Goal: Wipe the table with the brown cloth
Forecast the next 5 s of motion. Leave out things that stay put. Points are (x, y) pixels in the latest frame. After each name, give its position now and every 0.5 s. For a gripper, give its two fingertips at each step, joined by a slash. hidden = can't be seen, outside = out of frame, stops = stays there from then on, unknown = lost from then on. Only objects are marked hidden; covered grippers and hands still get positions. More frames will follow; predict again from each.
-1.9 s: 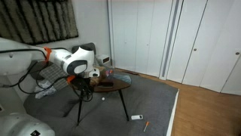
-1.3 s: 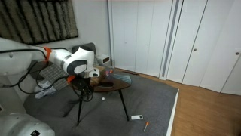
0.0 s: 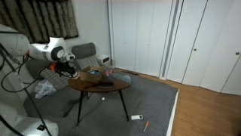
gripper: (72, 78)/(62, 77) (68, 73)/(58, 73) (68, 72)/(58, 73) (69, 71)/(60, 71) (67, 72)/(59, 73) (70, 73)/(63, 73) (75, 73)/(69, 74) (77, 75)/(71, 75) (77, 75)/(73, 75) (77, 75)/(76, 75) (73, 78)/(73, 78)

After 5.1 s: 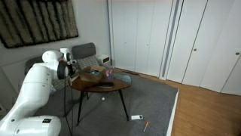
brown cloth: (74, 77) (75, 78) (73, 77) (74, 78) (75, 78) (74, 79) (74, 80) (77, 82) (79, 83) (80, 83) (82, 82)
gripper: (72, 78)/(72, 78) (73, 78)/(73, 78) (70, 78)/(69, 78) (72, 80)/(72, 80) (76, 79)/(76, 79) (73, 79)/(73, 79) (71, 81)/(70, 81) (73, 84)/(73, 84) (78, 85)/(78, 85) (83, 85)/(83, 85) (82, 84)/(82, 84)

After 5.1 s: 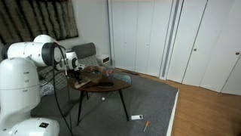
brown cloth: (82, 82) (75, 82) (74, 83) (79, 84) (79, 84) (79, 85) (71, 85) (69, 83) (70, 78) (73, 77) (76, 76)
gripper: (80, 84)/(80, 83) (73, 82)/(73, 82) (71, 83)/(71, 83) (77, 84)/(77, 84) (80, 85)/(80, 85) (77, 86)/(77, 86) (67, 87)/(67, 87) (67, 85)/(67, 85) (67, 78)/(67, 78) (72, 77)/(72, 77) (76, 75)/(74, 75)

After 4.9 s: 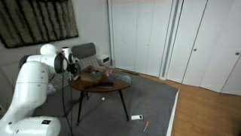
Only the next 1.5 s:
gripper: (75, 76)/(74, 76) (78, 74)/(73, 73) (76, 71)/(69, 71) (72, 65)/(64, 65)

